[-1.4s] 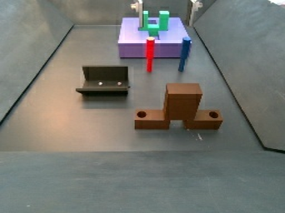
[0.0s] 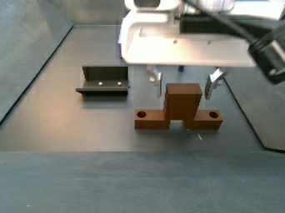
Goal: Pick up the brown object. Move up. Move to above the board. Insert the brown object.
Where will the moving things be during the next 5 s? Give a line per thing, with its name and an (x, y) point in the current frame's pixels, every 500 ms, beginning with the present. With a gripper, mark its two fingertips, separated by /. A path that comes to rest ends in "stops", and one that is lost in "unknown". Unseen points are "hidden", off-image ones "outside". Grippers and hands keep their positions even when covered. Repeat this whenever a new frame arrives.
brown T-shaped block with two holes: (180, 109) (179, 109) (179, 109) (178, 107) (177, 107) (179, 107) (182, 95) (196, 43) hidden hidden hidden
gripper: (159, 94)/(203, 97) (154, 99)/(197, 101) (155, 101)/(197, 102) (167, 99)/(186, 100) (166, 99)/(185, 99) (169, 99)/(188, 100) (171, 85)/(191, 86) (182, 30)/(208, 31) outside outside outside

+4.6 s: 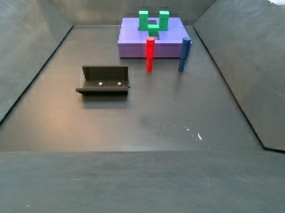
brown T-shaped block with two holes: hidden hidden hidden hidden hidden hidden (159, 1) (154, 4) (154, 10) (154, 15) (154, 18)
gripper: outside outside outside outside outside outside outside outside outside outside/(152, 3) (152, 2)/(152, 6)

